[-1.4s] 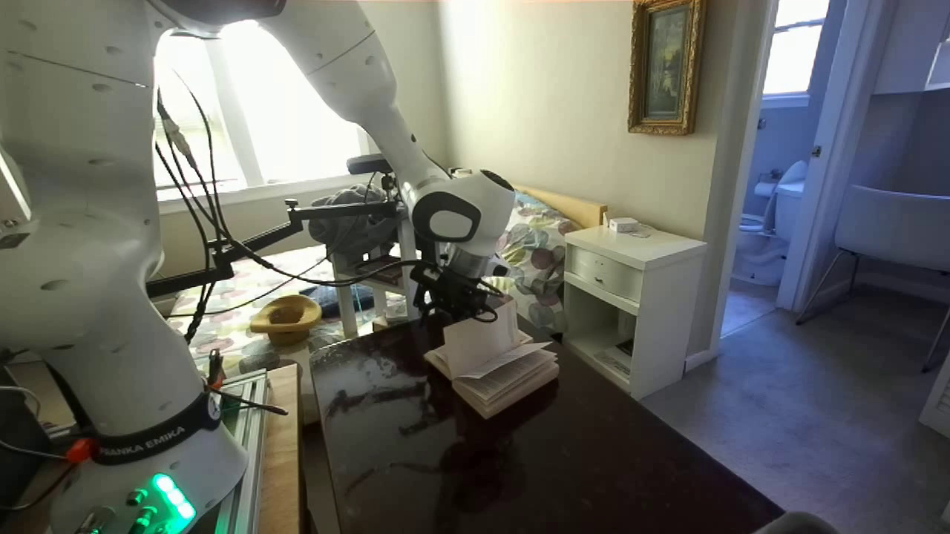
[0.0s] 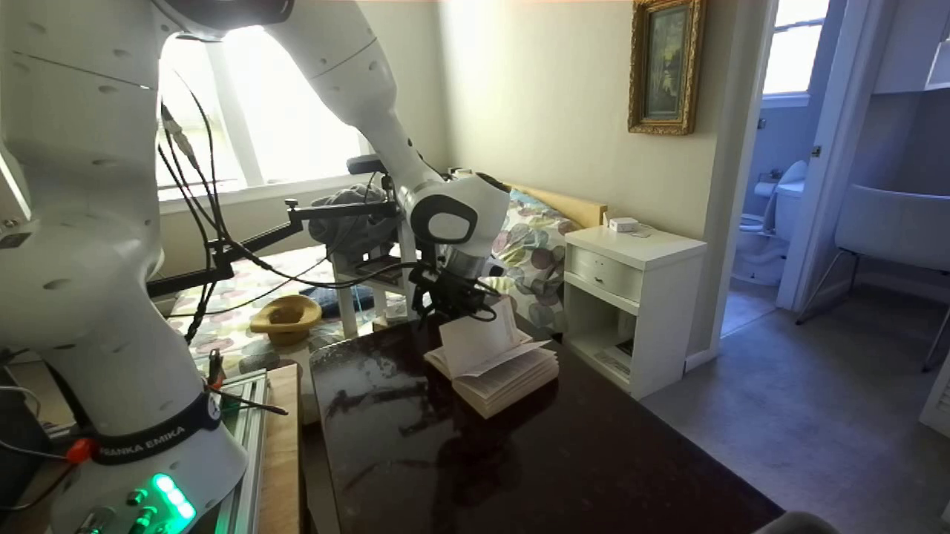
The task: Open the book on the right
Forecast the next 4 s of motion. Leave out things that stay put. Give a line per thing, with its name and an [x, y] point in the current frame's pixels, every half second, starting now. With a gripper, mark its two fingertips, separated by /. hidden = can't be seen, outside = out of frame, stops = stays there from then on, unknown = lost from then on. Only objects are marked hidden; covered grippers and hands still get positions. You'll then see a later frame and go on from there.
gripper: [450, 345]/[422, 330] [442, 340]/[433, 336] [444, 332]/[443, 332] [452, 326]/[452, 326] [461, 305]/[460, 305] [482, 278]/[482, 278] [511, 272]/[508, 271] [514, 276]/[492, 264] [493, 258]/[462, 237]

